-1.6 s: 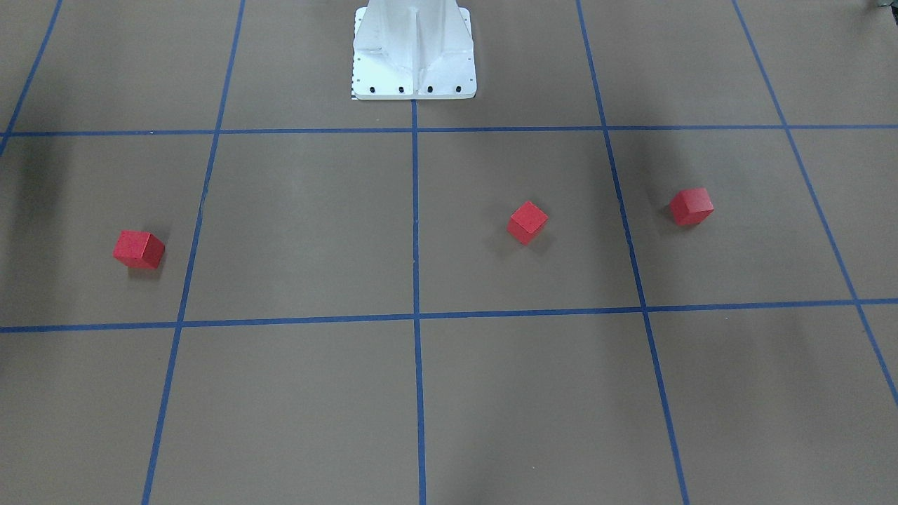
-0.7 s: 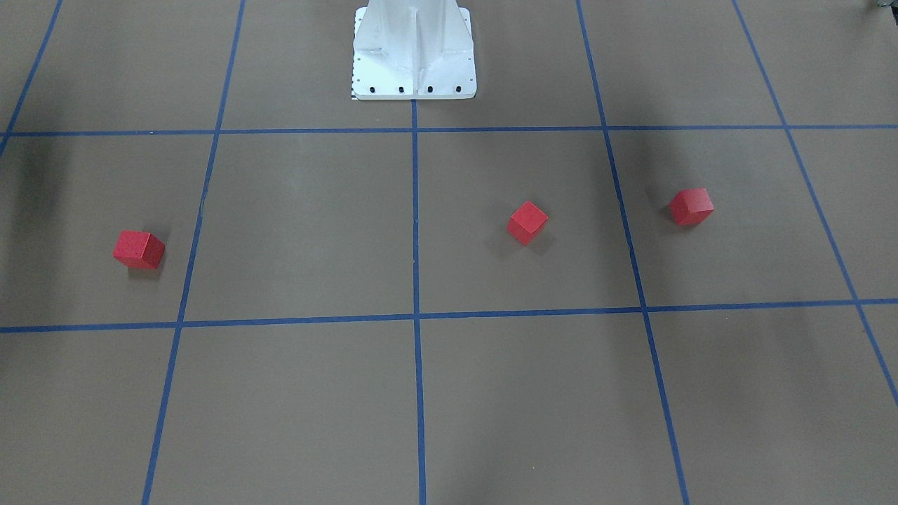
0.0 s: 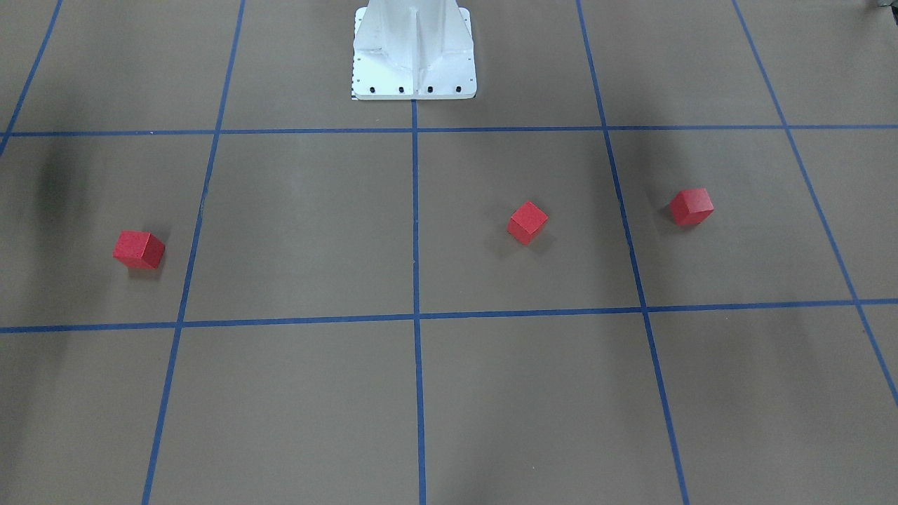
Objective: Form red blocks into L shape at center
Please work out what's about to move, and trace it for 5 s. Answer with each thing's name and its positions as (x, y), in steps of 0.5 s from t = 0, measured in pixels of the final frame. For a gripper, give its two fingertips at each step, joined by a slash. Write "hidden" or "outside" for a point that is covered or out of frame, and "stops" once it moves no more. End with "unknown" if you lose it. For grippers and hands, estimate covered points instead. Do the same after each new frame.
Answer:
red block: (139, 250) (139, 250) (139, 250) (139, 250) (139, 250) (139, 250) (185, 244) (259, 236) (317, 222) (359, 204) (401, 185)
robot's left gripper: outside outside outside outside outside outside outside outside outside/(884, 178) stops
robot's right gripper: outside (68, 242)/(15, 243) (138, 235)/(85, 239) (164, 236)/(112, 239) (166, 244)/(114, 246) (162, 249)/(114, 250) (164, 251)/(133, 252) (250, 247)/(221, 248) (360, 209)/(331, 209) (404, 182)/(376, 181) (423, 180)/(395, 178)

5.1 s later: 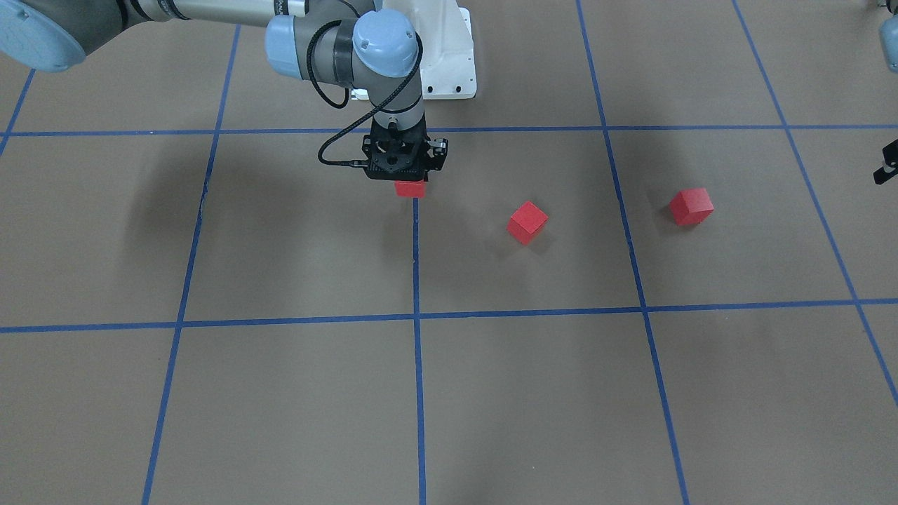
robot's left gripper: outside/(878, 180) outside/(878, 179) outside/(878, 179) outside/(878, 179) outside/(879, 179) outside/(879, 179) outside/(879, 179) outside/(879, 178) (893, 201)/(838, 195) (711, 200)/(668, 214) (581, 193)/(546, 221)
robot's right gripper: (425, 180)/(398, 179) (428, 182)/(401, 181) (428, 181)/(401, 181) (428, 182)/(401, 182) (431, 184)/(404, 183) (430, 184)/(404, 184) (429, 186)/(402, 185) (440, 181)/(395, 182) (435, 169)/(387, 171) (368, 185)/(315, 181) (293, 219)/(237, 213)

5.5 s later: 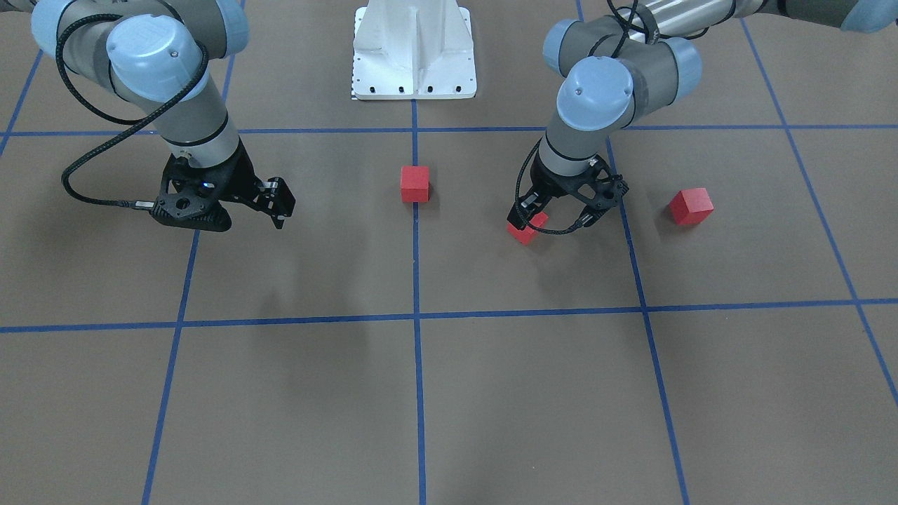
red block: (528, 222) (528, 222) (528, 222) (527, 223) (490, 223) (452, 222) (426, 221) (419, 217) (413, 214) stops
robot's left gripper: (554, 197)/(521, 226) (545, 202)/(512, 230) (542, 208)/(510, 235) (538, 213)/(512, 235) (510, 215)/(487, 228) (465, 227)/(435, 229) (436, 227)/(407, 227) (429, 221)/(402, 220) (426, 216)/(398, 215) stops
robot's right gripper: (280, 225)/(224, 219) (278, 226)/(222, 219) (277, 226)/(222, 219) (278, 226)/(222, 219) (276, 227)/(220, 220) (258, 232)/(201, 225) stops

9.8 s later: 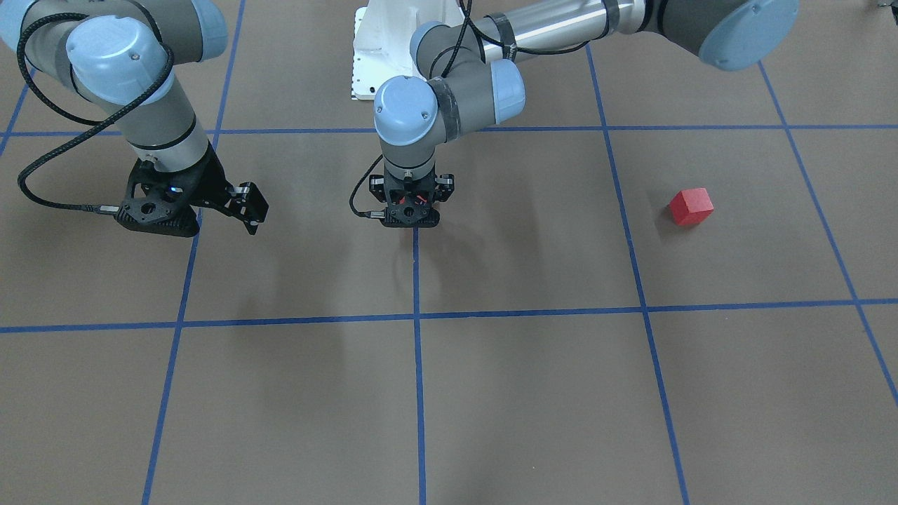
robot's left gripper: (427, 207)/(400, 207) (427, 207)/(400, 207) (427, 207)/(400, 207) (427, 207)/(400, 207) (428, 207)/(401, 207) (433, 206)/(395, 206) (435, 199)/(388, 197) (511, 186)/(461, 183) (661, 181)/(611, 178) (727, 194)/(680, 199) (730, 206)/(687, 213)

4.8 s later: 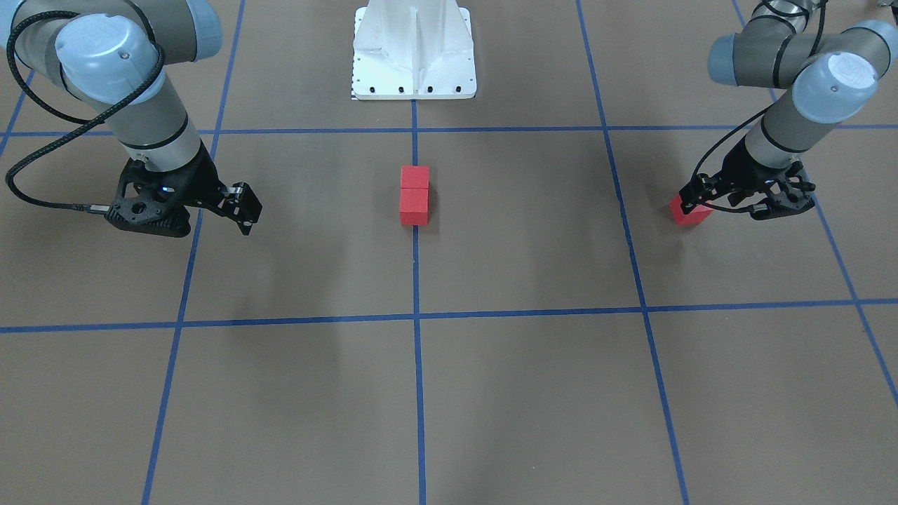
red block: (690, 206) (690, 206) (690, 206) (688, 207) (681, 209) (674, 211) (639, 216) (550, 217) (509, 218) (486, 221) (462, 224)
robot's left gripper: (729, 204)/(685, 211) (728, 210)/(686, 218) (710, 206)/(668, 212) (706, 207)/(666, 212) (707, 208)/(669, 213) (698, 211)/(673, 214) (646, 220)/(622, 228) (549, 210)/(530, 229) (502, 208)/(488, 230) (478, 212)/(469, 236) (462, 217)/(458, 242)
robot's right gripper: (247, 231)/(189, 224) (247, 231)/(190, 223) (249, 231)/(191, 223) (249, 230)/(192, 223) (250, 230)/(192, 223) (251, 230)/(193, 223) (246, 231)/(188, 224) (220, 236)/(162, 227) (202, 239)/(144, 230) (179, 240)/(120, 230) (153, 238)/(93, 229)

